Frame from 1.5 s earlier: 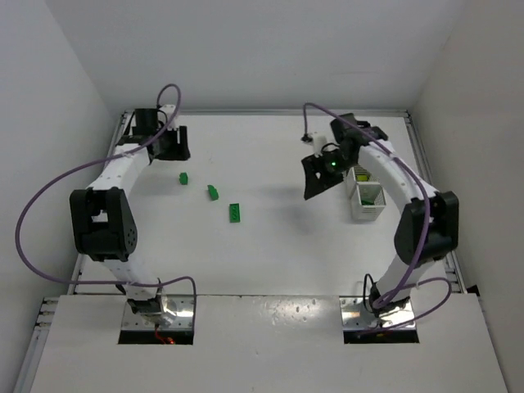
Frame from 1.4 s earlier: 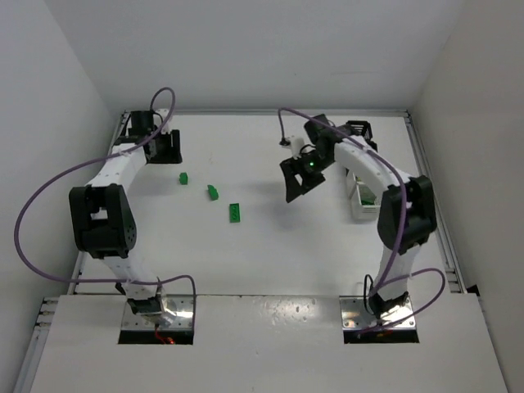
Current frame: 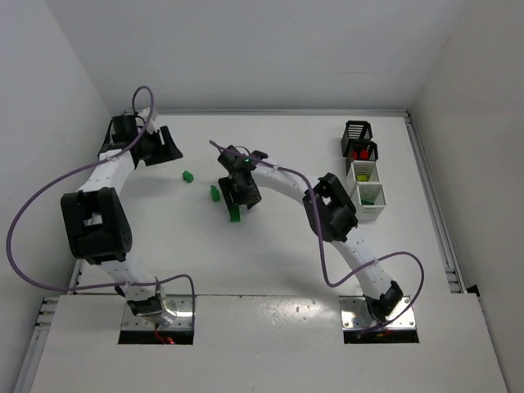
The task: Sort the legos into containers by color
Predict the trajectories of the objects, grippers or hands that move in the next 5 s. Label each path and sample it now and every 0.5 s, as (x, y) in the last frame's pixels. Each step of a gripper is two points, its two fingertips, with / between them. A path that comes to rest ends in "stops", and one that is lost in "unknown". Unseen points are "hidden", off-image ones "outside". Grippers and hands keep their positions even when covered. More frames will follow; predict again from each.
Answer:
small green lego brick: (187, 176) hidden hidden hidden (189, 180) (195, 191) (197, 195) stops
medium green lego brick: (215, 193) (224, 194) (233, 194) (242, 193) (247, 192) (247, 192) (247, 192) (247, 192) (247, 192) (253, 192) (260, 192)
long green lego brick: (234, 213) hidden hidden hidden (371, 183) (372, 191) (368, 201) hidden (368, 202) stops
robot's left gripper: (168, 158)/(182, 155) (166, 179)/(180, 175) (213, 188)/(222, 188) (218, 172)/(238, 174) (159, 160)/(183, 158) (198, 180)/(207, 180) (230, 187)/(242, 188) (166, 148)/(189, 144) (144, 172)/(170, 167) (143, 179)/(169, 178) (178, 197)/(193, 201)
robot's right gripper: (232, 213)/(248, 208) (239, 213)/(244, 210) (268, 197)/(274, 193) (339, 169)/(346, 165) (372, 183)/(380, 181) (367, 190)/(378, 187) (360, 193)/(378, 189) (289, 193)/(305, 182) (246, 196)/(266, 186) (246, 194)/(254, 190) (268, 182)/(274, 177)

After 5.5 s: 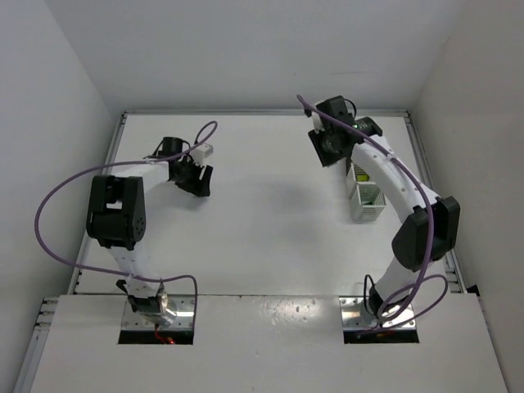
small green lego brick: hidden (200, 193) (205, 191) (226, 179) (236, 165) (237, 162) (236, 165) (235, 162) (240, 165) (280, 175) hidden
medium green lego brick: hidden (366, 187) (370, 196) (368, 200) (368, 202) hidden hidden hidden hidden hidden hidden
robot's left gripper: (196, 188)/(210, 194) (199, 189)/(207, 193) (201, 189)/(208, 193) (225, 180)/(230, 184) (240, 160)/(244, 159) (237, 157)/(239, 151) (238, 161)/(238, 154) (238, 160)/(238, 152) (238, 161)/(237, 151) (222, 167)/(226, 148) (219, 139)/(238, 136)
robot's right gripper: (324, 161)/(333, 157) (355, 181)/(364, 178) (370, 194)/(378, 192) (347, 175)/(367, 172) (287, 178)/(297, 181) (248, 164)/(256, 173) (234, 165)/(241, 178) (230, 162)/(235, 171) (231, 165)/(235, 170) (265, 182)/(269, 185) (343, 204)/(352, 202)

